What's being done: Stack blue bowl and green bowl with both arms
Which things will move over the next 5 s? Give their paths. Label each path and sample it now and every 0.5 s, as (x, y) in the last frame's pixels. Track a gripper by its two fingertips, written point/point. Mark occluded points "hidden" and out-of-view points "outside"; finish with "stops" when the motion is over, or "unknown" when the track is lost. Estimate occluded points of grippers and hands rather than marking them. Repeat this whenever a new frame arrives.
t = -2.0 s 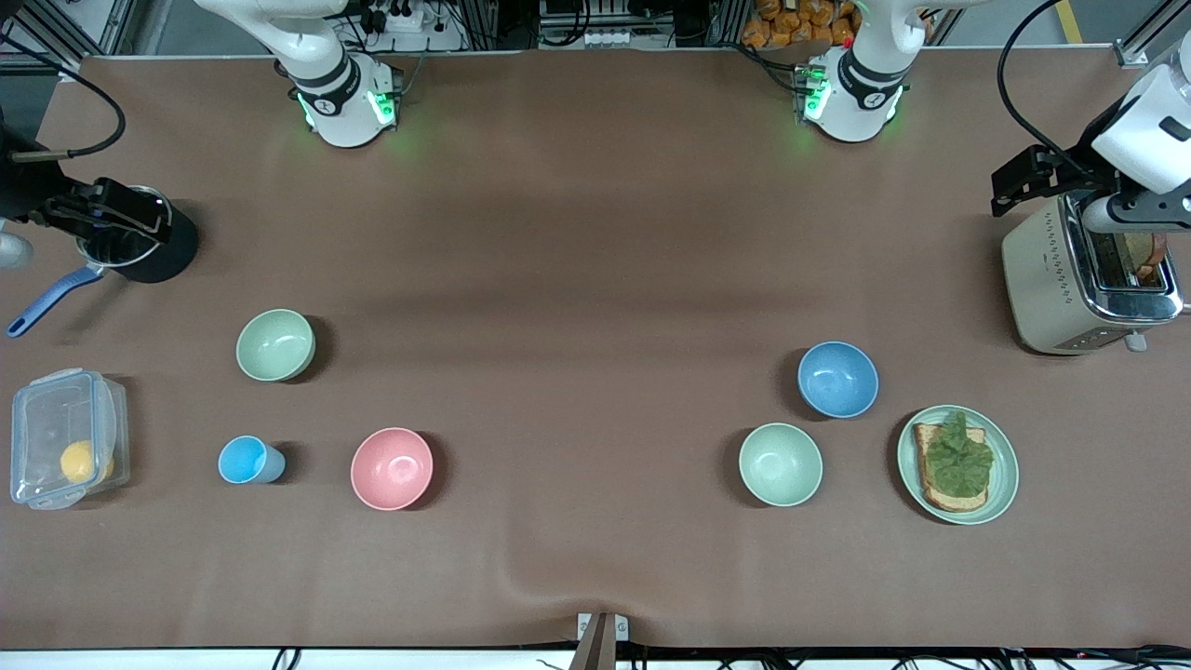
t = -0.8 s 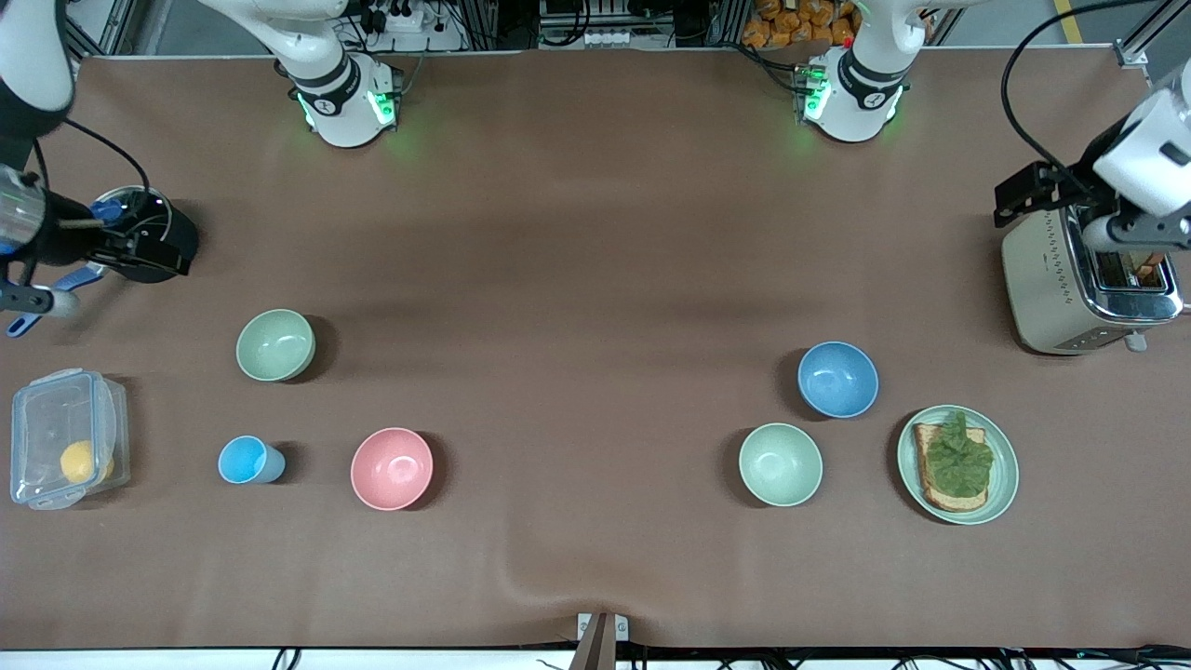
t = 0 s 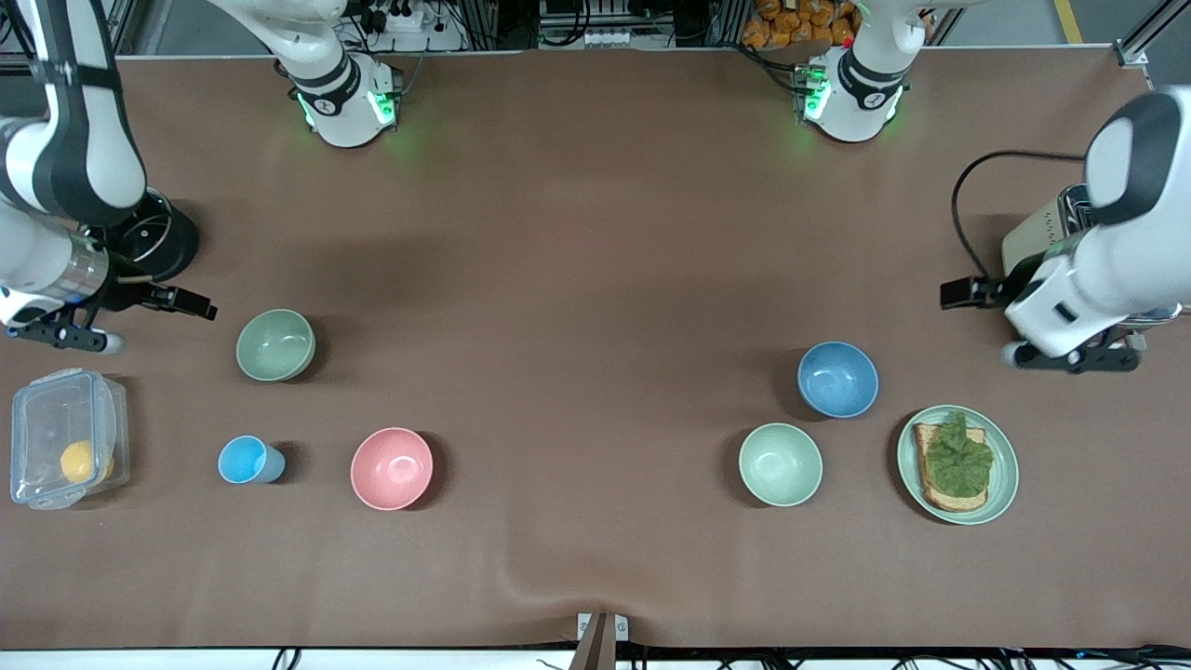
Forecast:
green bowl: (275, 346) (275, 346) (275, 346) (277, 346) (285, 346) (303, 342) (378, 339) (508, 310) (559, 293) (582, 284) (590, 281)
blue bowl: (837, 380) (837, 380) (837, 380) (837, 380) (837, 380) (837, 380) (834, 384) (834, 387) (841, 378) (832, 359) (789, 347)
robot's left gripper: (945, 304)/(1011, 306) (891, 359)/(948, 361) (854, 390)/(904, 388) (847, 388)/(896, 384) (843, 385)/(889, 380) (856, 383)/(869, 381) (860, 381)/(864, 381) (862, 383)/(865, 383) (881, 371)/(885, 371) (866, 354)/(870, 354) (812, 339)/(815, 338)
robot's right gripper: (162, 306)/(212, 315) (185, 330)/(227, 339) (207, 344)/(240, 350) (235, 344)/(251, 347) (248, 345)/(250, 345) (271, 336)/(273, 337) (347, 326)/(349, 327) (481, 290)/(482, 291) (538, 276)/(540, 277) (559, 264)/(561, 265) (565, 263)/(567, 265)

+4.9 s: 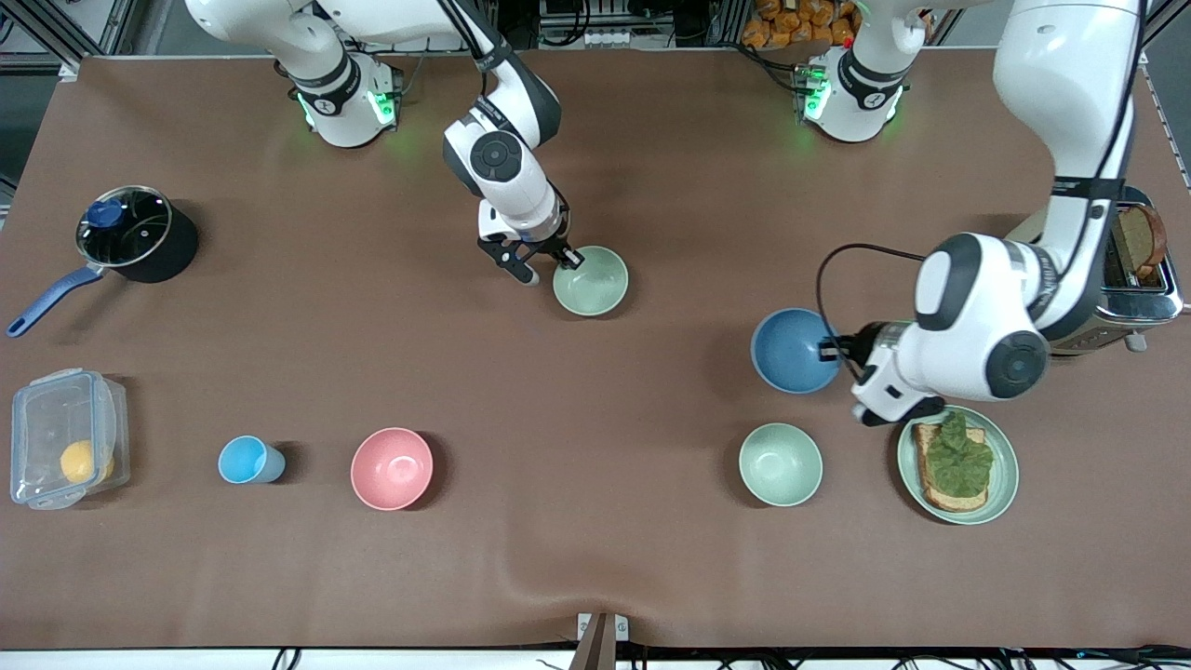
blue bowl: (795, 350) (762, 333) (734, 320) (686, 302) (638, 283) (600, 269) (596, 272) (592, 275) stops
robot's left gripper: (823, 343)/(826, 342) (790, 327)/(794, 327) (765, 314)/(768, 313) (710, 288)/(714, 287) (672, 280)/(675, 279) (628, 261)/(631, 261) (621, 267)/(624, 267) (619, 270)/(622, 269) (606, 270)/(624, 267) (601, 284)/(650, 275) (711, 340)/(764, 323)
robot's right gripper: (566, 263)/(567, 264) (538, 264)/(560, 284) (495, 275)/(521, 313) (521, 279)/(535, 321) (529, 284)/(540, 326) (538, 282)/(547, 324) (538, 282)/(548, 324) (538, 282)/(547, 325) (538, 282)/(547, 325) (531, 285)/(543, 327) (504, 283)/(521, 326)

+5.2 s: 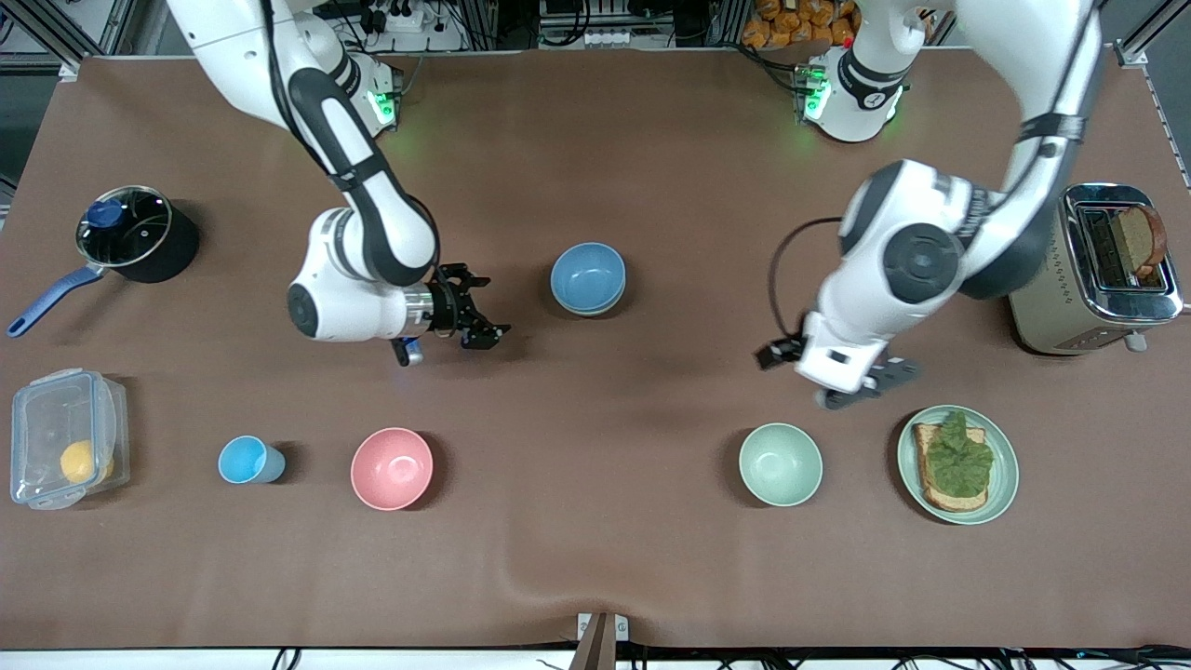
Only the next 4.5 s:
robot's left gripper: (771, 363)/(825, 342) (926, 384)/(988, 368) (966, 366)/(1028, 353) (959, 337)/(1025, 326) (944, 284)/(1015, 278) (965, 254)/(1039, 255) (1016, 225)/(1097, 228) (1018, 217)/(1099, 221) (1008, 215)/(1088, 218) (1009, 216)/(1089, 217)
robot's right gripper: (487, 282)/(506, 325) (413, 284)/(443, 322) (293, 290)/(333, 320) (175, 305)/(226, 321) (91, 286)/(157, 291) (62, 266)/(136, 268) (77, 275)/(150, 276) stops

